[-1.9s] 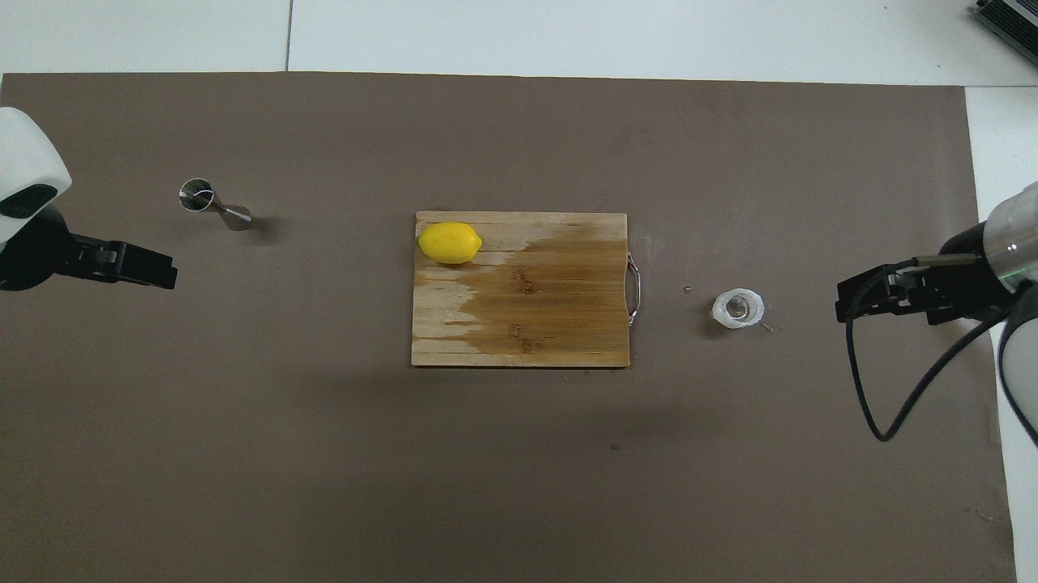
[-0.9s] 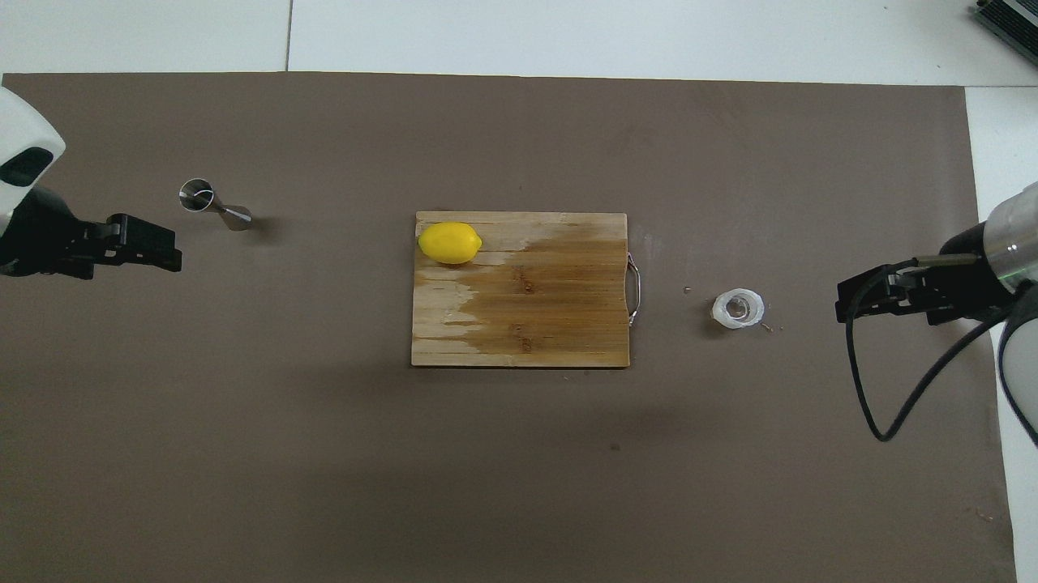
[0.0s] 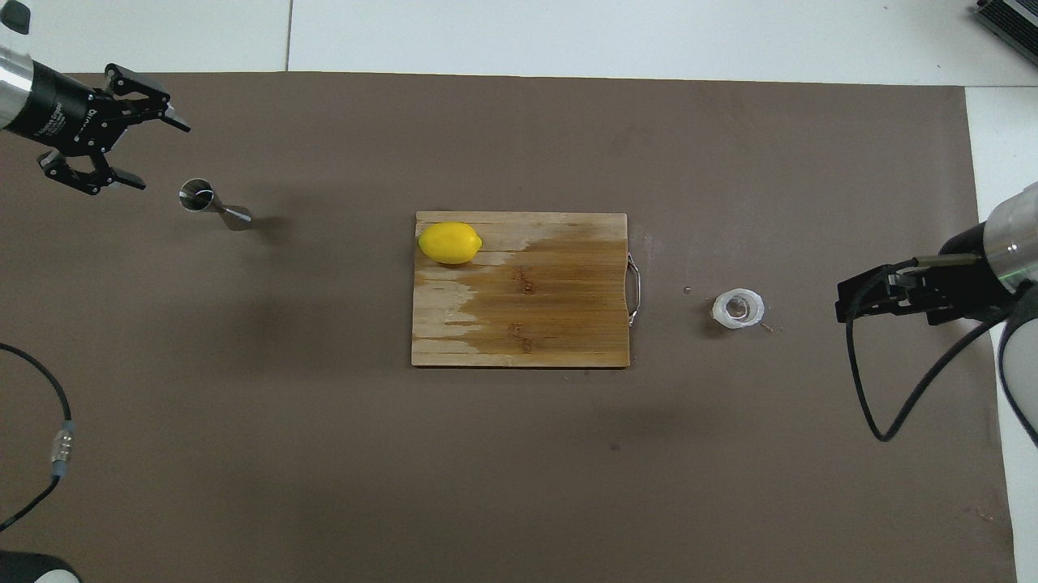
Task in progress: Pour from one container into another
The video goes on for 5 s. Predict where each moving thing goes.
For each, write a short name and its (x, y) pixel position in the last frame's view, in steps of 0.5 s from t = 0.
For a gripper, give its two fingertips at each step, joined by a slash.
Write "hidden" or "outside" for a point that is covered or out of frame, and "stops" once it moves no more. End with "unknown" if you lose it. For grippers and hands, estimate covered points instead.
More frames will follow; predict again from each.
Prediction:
steel jigger: (214, 204) (214, 204) (214, 204) (214, 204) (214, 204) (214, 204) (205, 206) (208, 191) (281, 187) (407, 208) (500, 237)
robot's left gripper: (181, 127)/(141, 179) (172, 131)/(142, 186) (163, 128)/(152, 189) (174, 164)/(169, 222) (203, 191)/(208, 246) (223, 190)/(235, 244) (222, 200)/(227, 217) (209, 190)/(214, 202) (288, 170)/(291, 185) (416, 200)/(416, 216) (510, 230)/(511, 246)

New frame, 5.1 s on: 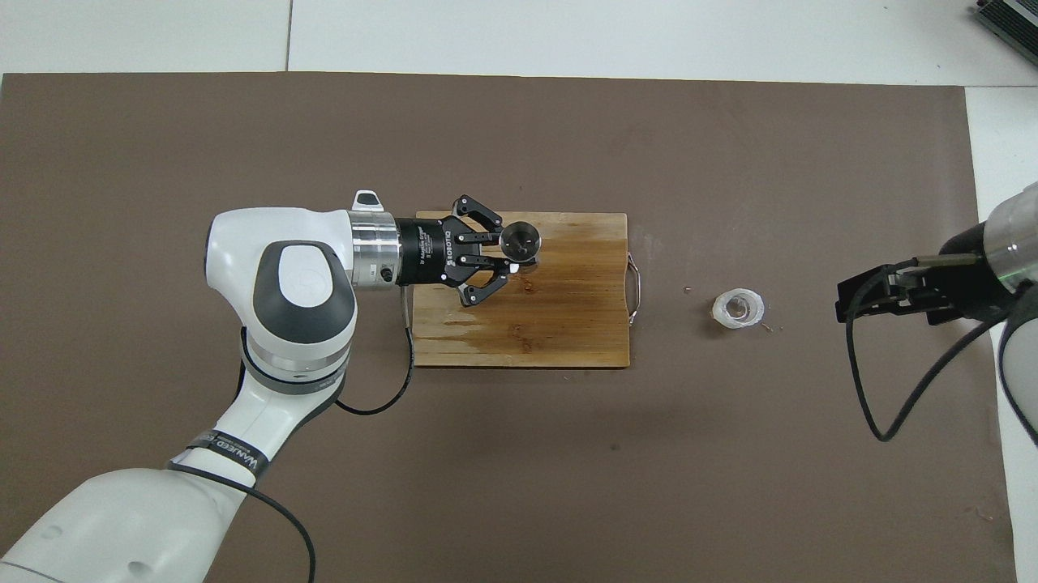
steel jigger: (521, 245) (534, 262) (540, 279) stops
robot's left gripper: (526, 238)/(528, 254) (540, 256)/(543, 271) (545, 268)/(548, 282) (537, 274)/(542, 287) (525, 259)/(542, 306) (519, 264)/(520, 323) (454, 275)/(423, 330) (392, 264)/(334, 294) (277, 270)/(204, 274) (131, 257)/(51, 250) (105, 236)/(16, 225)

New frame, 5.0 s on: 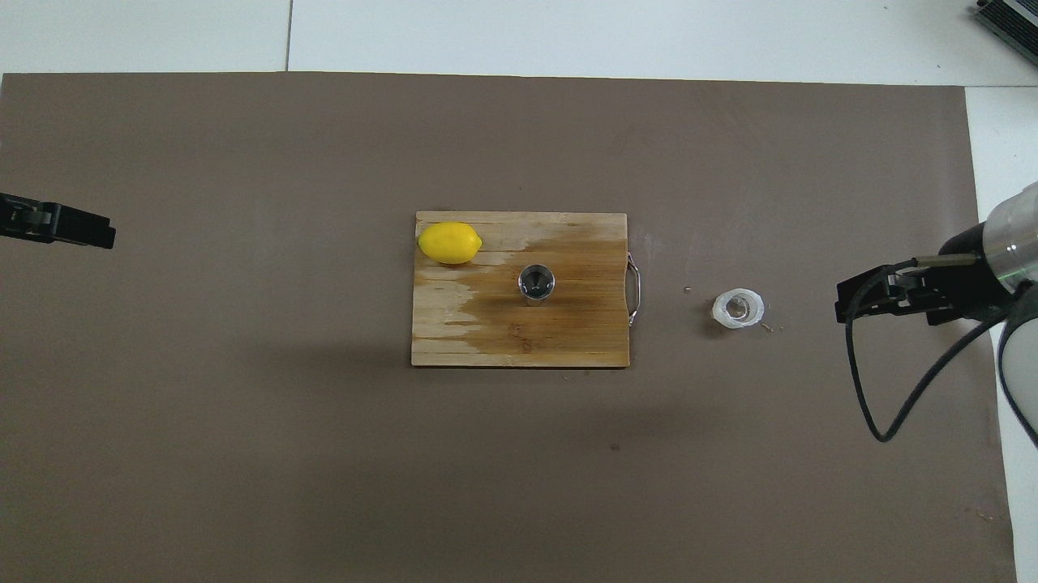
small clear measuring cup: (738, 308) (738, 308) (738, 308) (738, 308) (738, 308) (738, 308) (735, 305) (715, 290) (642, 270) (609, 276) (582, 280)
robot's left gripper: (105, 235)/(16, 225) (101, 243)/(11, 234) (142, 250)/(53, 240) stops
robot's right gripper: (928, 314)/(843, 312) (914, 291)/(844, 323) (865, 265)/(840, 327) (803, 270)/(800, 332) (771, 275)/(773, 335) (736, 287)/(739, 343) (723, 291)/(725, 333) (701, 277)/(703, 307) (626, 260)/(625, 292) (598, 265)/(597, 298) (577, 269)/(578, 303)

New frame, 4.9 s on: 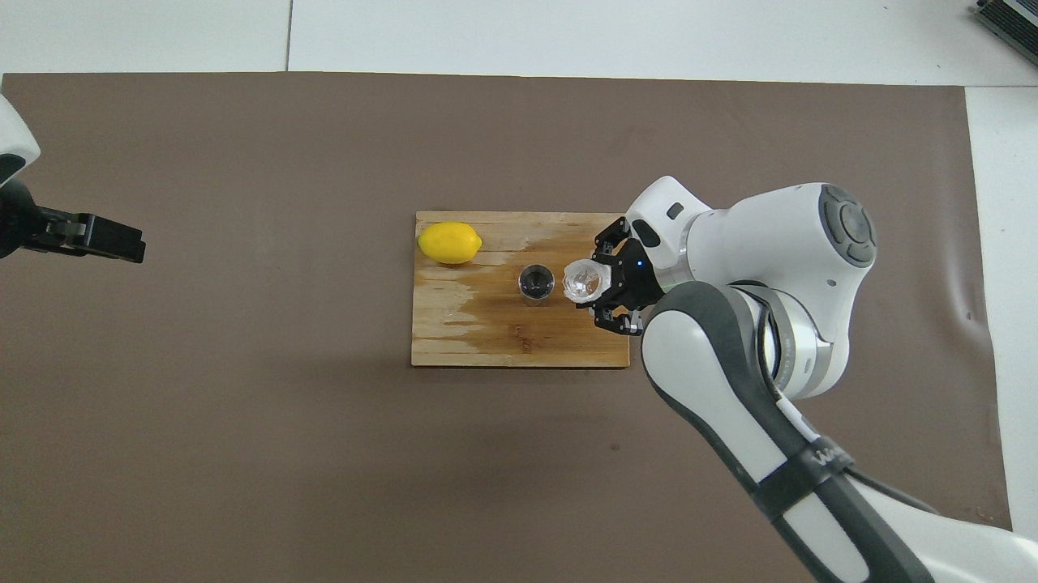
small clear measuring cup: (586, 280) (571, 277) (562, 278) hidden hidden hidden hidden (563, 269) (587, 248) (647, 242) (708, 265)
robot's right gripper: (582, 269)/(582, 303) (574, 263)/(574, 297) (575, 257)/(575, 292) (568, 258)/(570, 293) (574, 253)/(578, 288) (568, 257)/(572, 291) (565, 251)/(568, 285) (568, 250)/(570, 285) (581, 233)/(580, 269) (635, 224)/(633, 258) (693, 249)/(693, 281)

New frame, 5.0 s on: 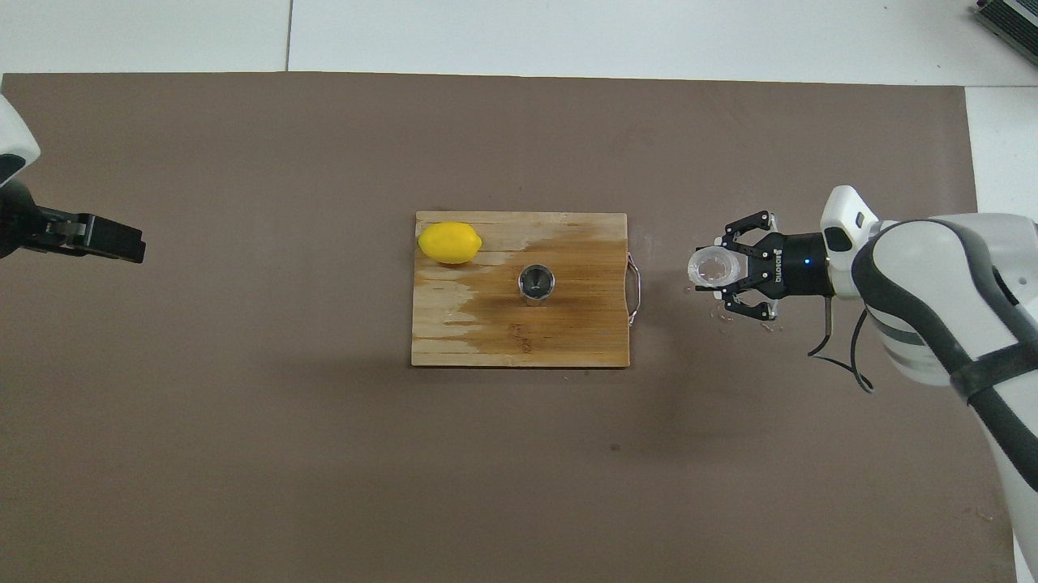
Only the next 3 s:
small clear measuring cup: (714, 267) (733, 297) stops
robot's right gripper: (697, 252)/(696, 284) (718, 283)/(718, 313) (726, 274)/(726, 325) (743, 266)/(740, 326) (758, 280)/(738, 329) (808, 272)/(764, 306) (886, 274)/(815, 282)

